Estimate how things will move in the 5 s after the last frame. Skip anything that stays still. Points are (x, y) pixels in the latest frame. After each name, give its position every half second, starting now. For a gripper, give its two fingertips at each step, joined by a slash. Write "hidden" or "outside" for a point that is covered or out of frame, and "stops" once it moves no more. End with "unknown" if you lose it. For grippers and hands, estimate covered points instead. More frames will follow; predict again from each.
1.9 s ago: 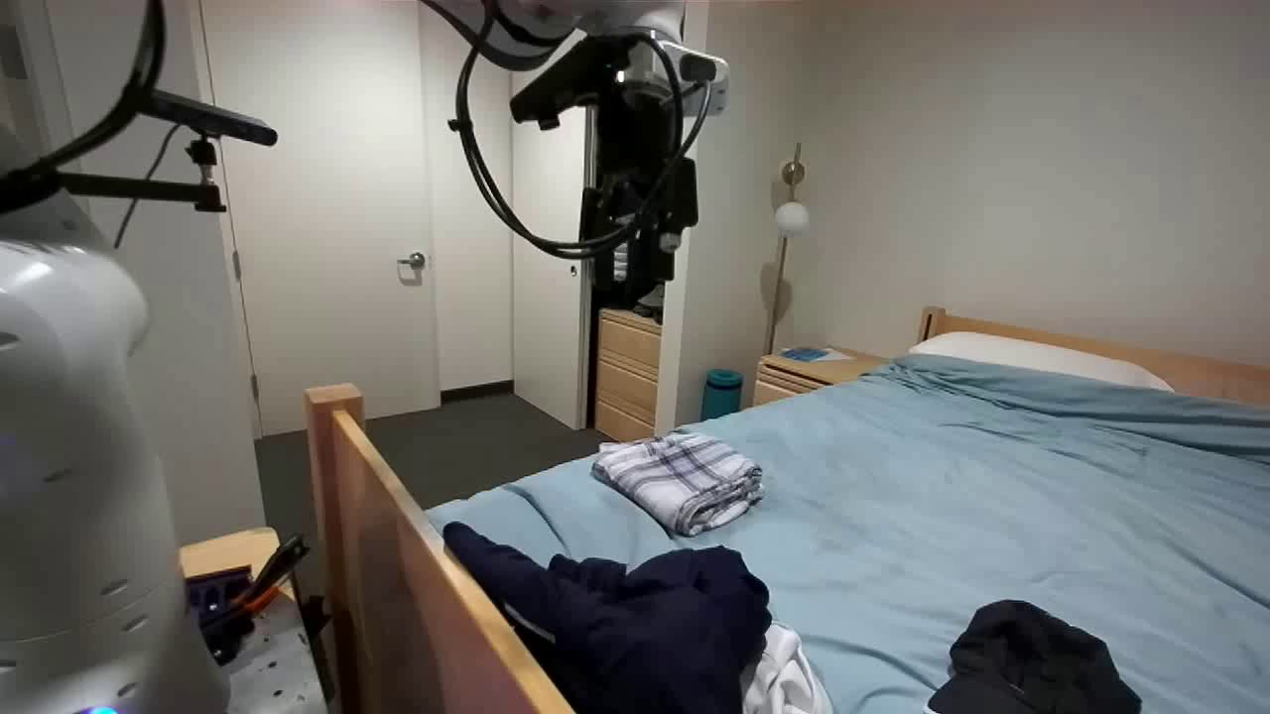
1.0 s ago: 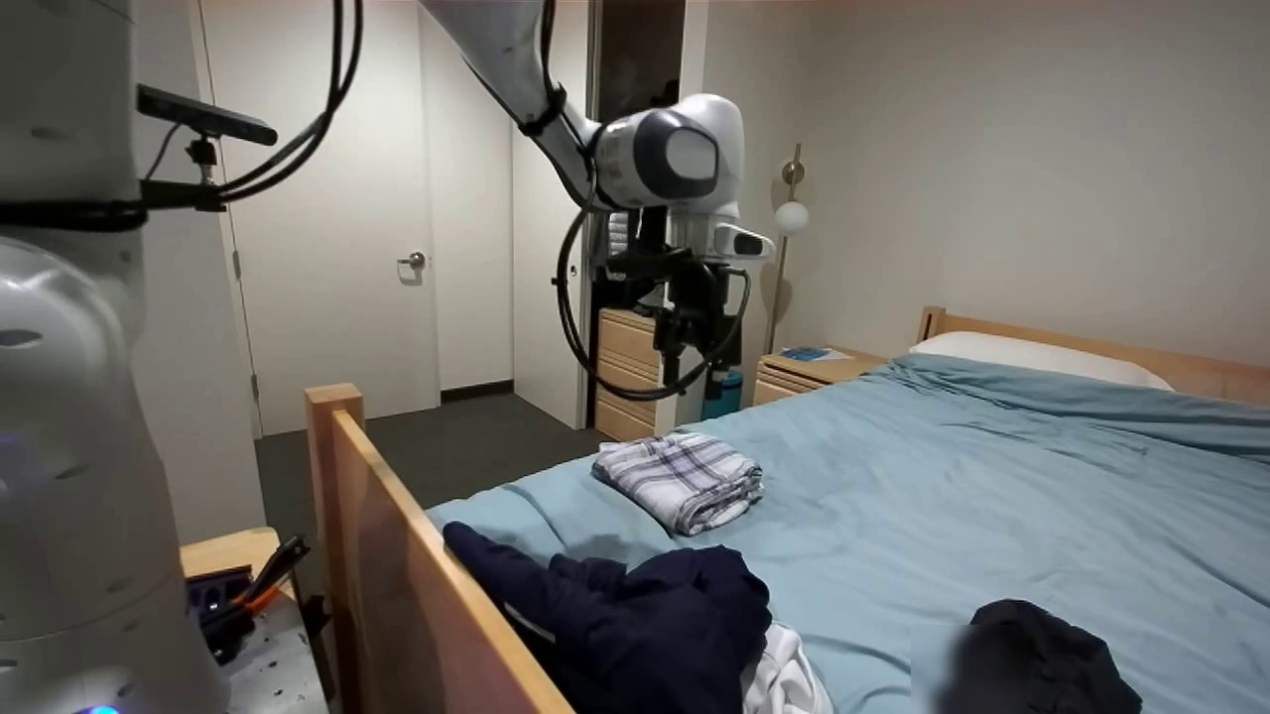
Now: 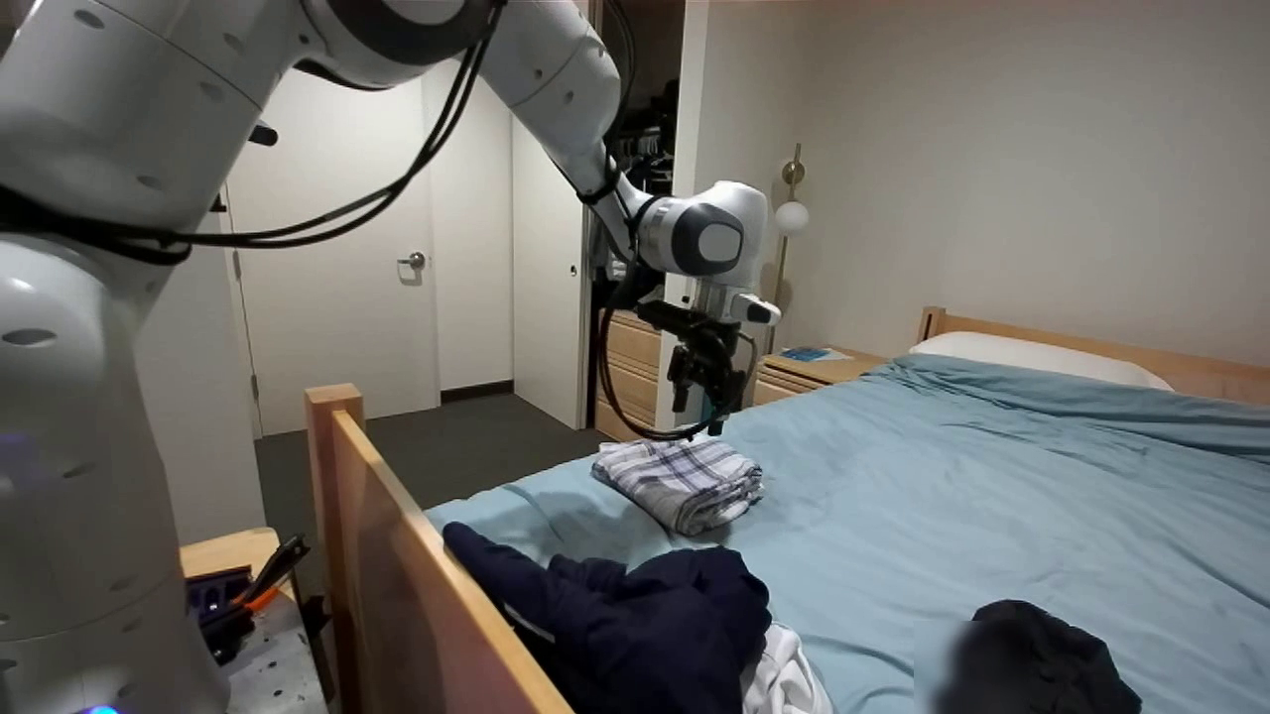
folded plaid cloth: (679, 480) (679, 480) (679, 480) (679, 480) (683, 479) (687, 479) (674, 482) (628, 490) (551, 507) (518, 523) (513, 527)
gripper: (714, 433)/(681, 413) (675, 440)/(662, 420) (666, 452)/(664, 435) (623, 481)/(642, 468) (620, 487)/(653, 478) (632, 491)/(664, 485) (631, 495)/(643, 493) (582, 493)/(588, 493) (477, 510)/(486, 511) (445, 521)/(468, 526) (514, 488)/(557, 492)

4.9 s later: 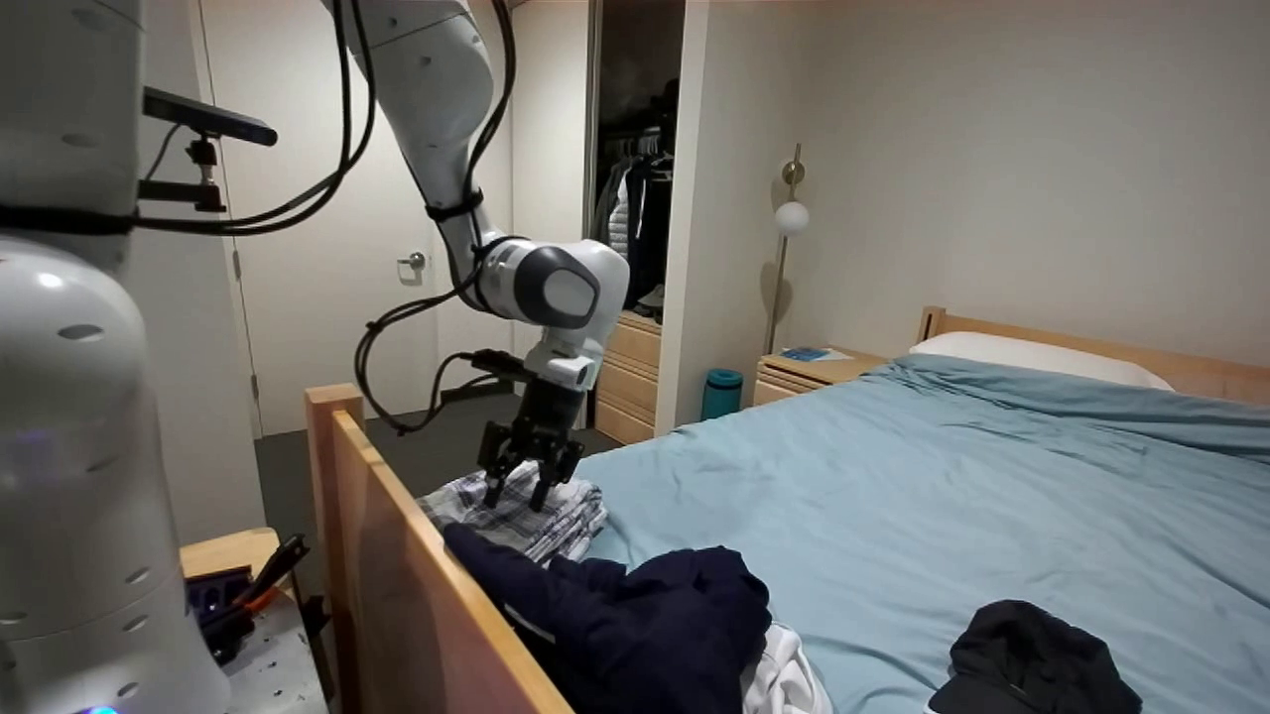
navy shirt with white logo: (544, 591) (544, 591) (544, 591) (544, 591) (544, 591) (544, 591) (544, 592) (546, 597) (552, 604) (558, 608) (561, 614)
gripper: (490, 507)/(531, 511) (545, 456)/(588, 462) (585, 466)/(616, 471) (635, 470)/(649, 472) (594, 479)/(609, 511) (585, 507)/(595, 569) (586, 516)/(599, 586) (595, 568)/(607, 606) (614, 575)/(631, 600) (610, 542)/(646, 583) (584, 566)/(624, 611)

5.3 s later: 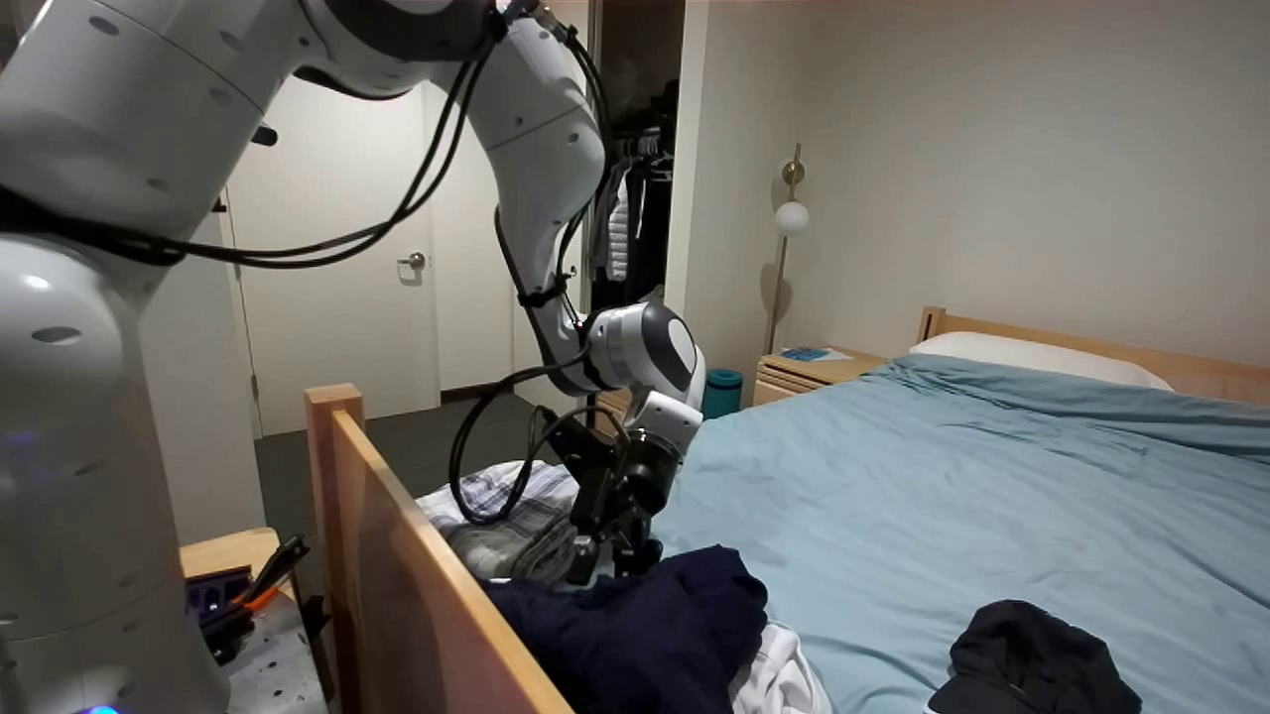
navy shirt with white logo: (562, 619) (566, 616) (579, 596) (619, 532) (640, 446) (681, 337) (717, 302) (705, 345) (699, 382) (673, 387) (659, 391)
gripper: (579, 583)/(615, 622) (591, 601)/(607, 618) (624, 576)/(626, 577) (631, 435)/(633, 436) (630, 330)/(631, 330) (689, 198)/(690, 198) (713, 204)/(714, 205) (712, 257)/(713, 257) (699, 292)/(700, 292) (674, 294)/(674, 295) (665, 295)/(665, 296)

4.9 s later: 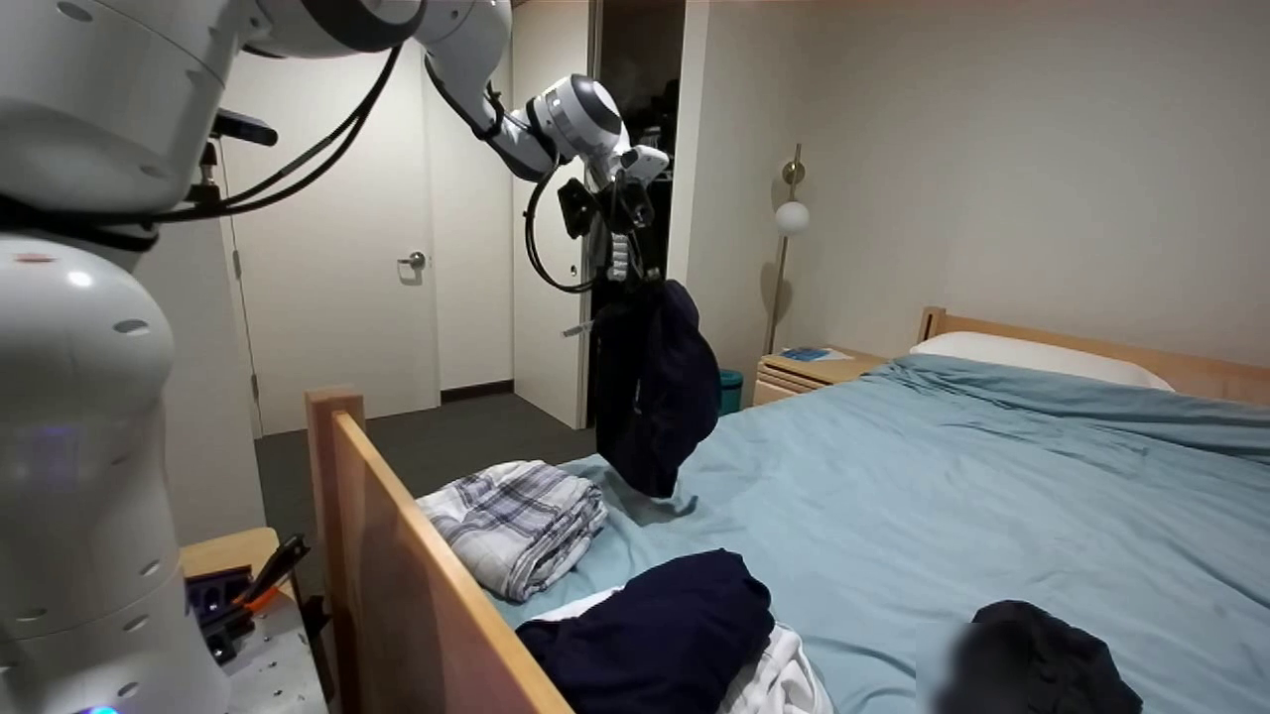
navy shirt with white logo: (655, 387) (670, 403) (657, 413) (663, 418) (652, 400) (638, 404) (639, 438) (657, 462) (663, 464) (678, 467) (685, 476)
gripper: (661, 294)/(661, 294) (670, 301)/(670, 302) (655, 314)/(655, 315) (666, 321)/(666, 322) (653, 293)/(654, 293) (639, 304)/(639, 304) (651, 349)/(651, 350) (671, 394)/(671, 394) (686, 393)/(686, 393) (713, 381)/(712, 381) (740, 370)/(736, 366)

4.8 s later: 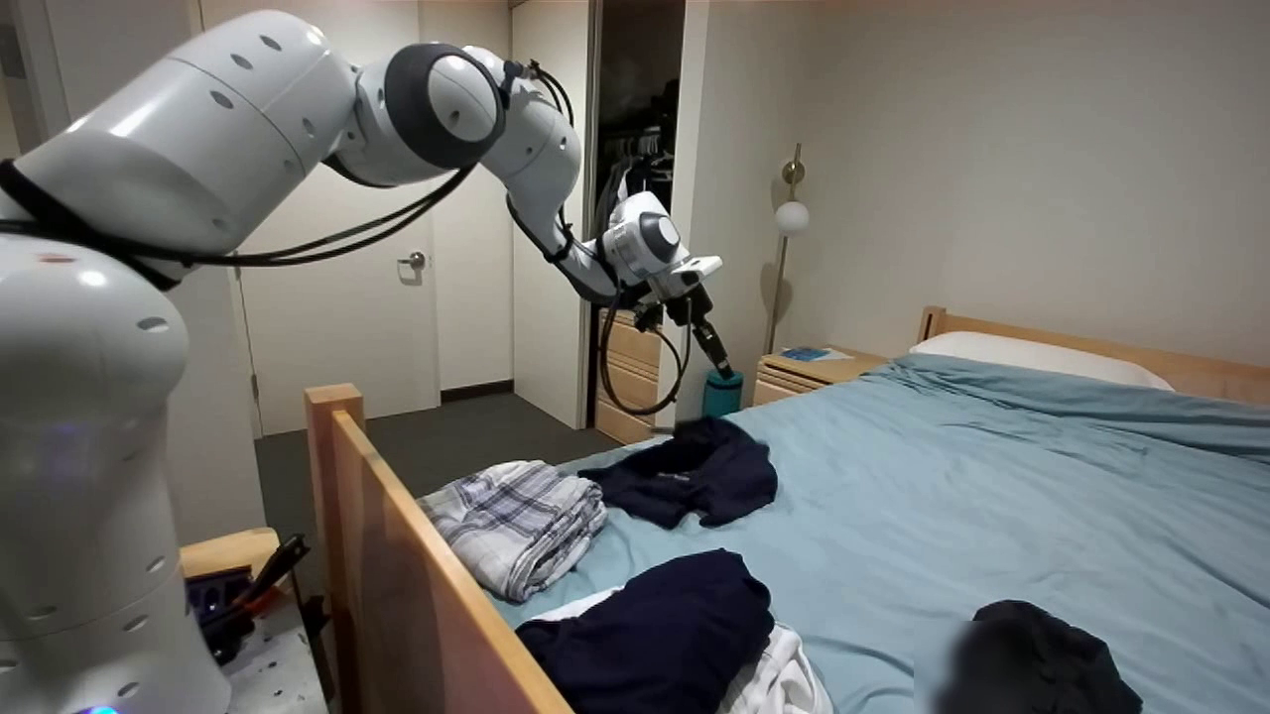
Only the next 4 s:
gripper: (729, 377)/(727, 375) (743, 371)/(738, 364) (714, 364)/(716, 371) (677, 285)/(680, 307) (689, 309)/(679, 327) (687, 318)/(664, 324) (657, 326)/(625, 319) (589, 329)/(555, 309) (530, 322)/(500, 292)

